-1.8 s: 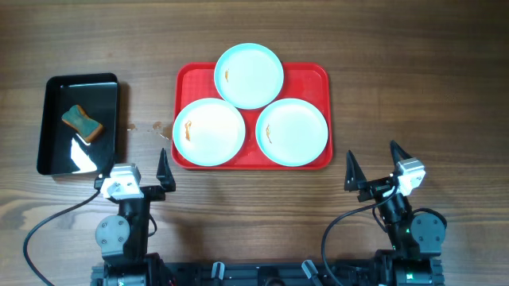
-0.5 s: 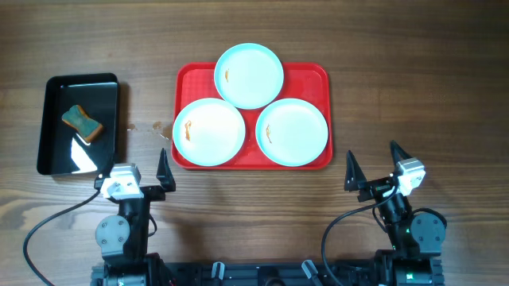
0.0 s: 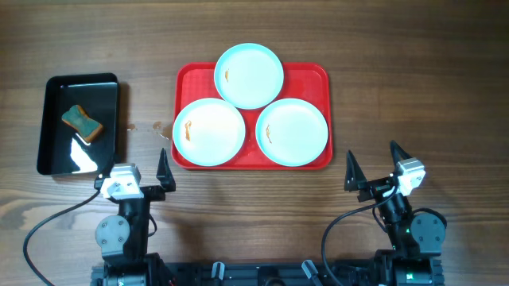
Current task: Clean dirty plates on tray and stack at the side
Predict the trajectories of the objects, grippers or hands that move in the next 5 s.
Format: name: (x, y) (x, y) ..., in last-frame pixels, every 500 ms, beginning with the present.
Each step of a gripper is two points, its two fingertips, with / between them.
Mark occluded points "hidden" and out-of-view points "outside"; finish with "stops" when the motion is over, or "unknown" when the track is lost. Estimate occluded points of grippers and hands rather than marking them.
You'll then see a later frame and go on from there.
robot's left gripper: (118, 153)/(162, 150) (118, 153)/(162, 150) (118, 153)/(162, 150) (118, 153)/(162, 150) (140, 150)/(179, 153) (191, 167)/(202, 169) (179, 161)/(201, 166) (148, 154)/(179, 145) (152, 149)/(182, 133) (122, 156)/(154, 127) (61, 126)/(87, 93)

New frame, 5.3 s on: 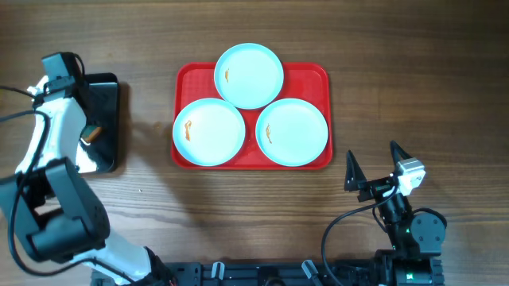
robot's left gripper: (73, 129)/(94, 102) (86, 139)/(105, 116) (88, 139)/(99, 124) (89, 136)/(98, 125) (88, 122)/(89, 122) (73, 133)/(96, 105) (69, 126)/(93, 99) (79, 115)/(80, 114) (80, 128)/(90, 119) (76, 140)/(102, 116) (88, 134)/(104, 118)

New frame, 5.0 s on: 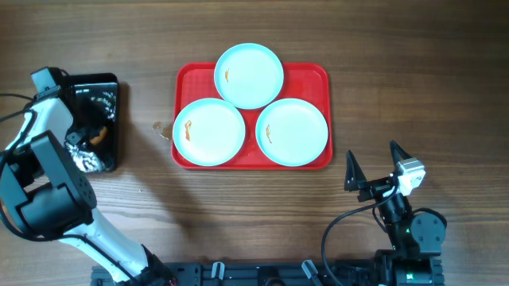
green and orange sponge: (88, 126) (88, 128) (89, 129) (89, 130) (88, 130) (87, 130) (87, 130) (88, 130) (89, 129) (80, 114) (79, 105)
robot's left gripper: (88, 134)/(104, 118) (97, 133)/(100, 130) (87, 146)/(111, 119) (96, 139)/(106, 128) (85, 140)/(109, 113) (82, 138)/(105, 110) (83, 127)/(95, 114) (86, 135)/(98, 121) (93, 129)/(93, 129) (74, 113)/(74, 113) (78, 104)/(78, 103)

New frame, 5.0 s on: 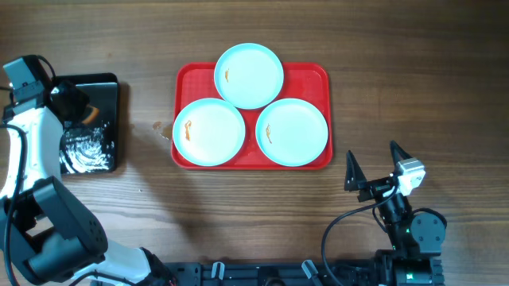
green and orange sponge: (80, 106) (71, 97) (69, 93) stops
robot's left gripper: (79, 104)/(79, 104) (66, 98)/(66, 98) (68, 91)/(68, 91) stops

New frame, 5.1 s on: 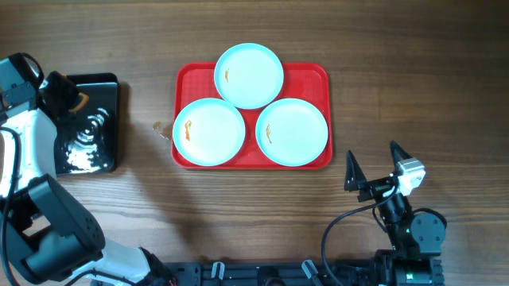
green and orange sponge: (69, 93) (69, 94) (68, 95) (56, 84) (64, 93) stops
robot's left gripper: (68, 91)/(68, 90) (56, 78)/(56, 78) (66, 93)/(66, 93) (59, 81)/(59, 81) (68, 93)/(68, 93) stops

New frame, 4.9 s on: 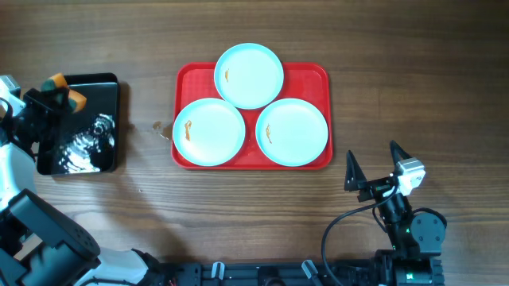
green and orange sponge: (64, 93) (64, 93) (64, 93) (64, 93) (64, 93) (64, 93) (63, 93) (63, 93) (60, 88) (52, 85) (42, 82)
robot's left gripper: (68, 91)/(68, 91) (68, 91)/(68, 91) (68, 91)/(68, 91) (68, 91)/(68, 91) (67, 91)/(68, 91) (67, 91)/(67, 91) (67, 91)/(67, 91) (67, 91)/(67, 91) (65, 89)/(65, 89) (53, 85)/(53, 85) (55, 100)/(55, 100)

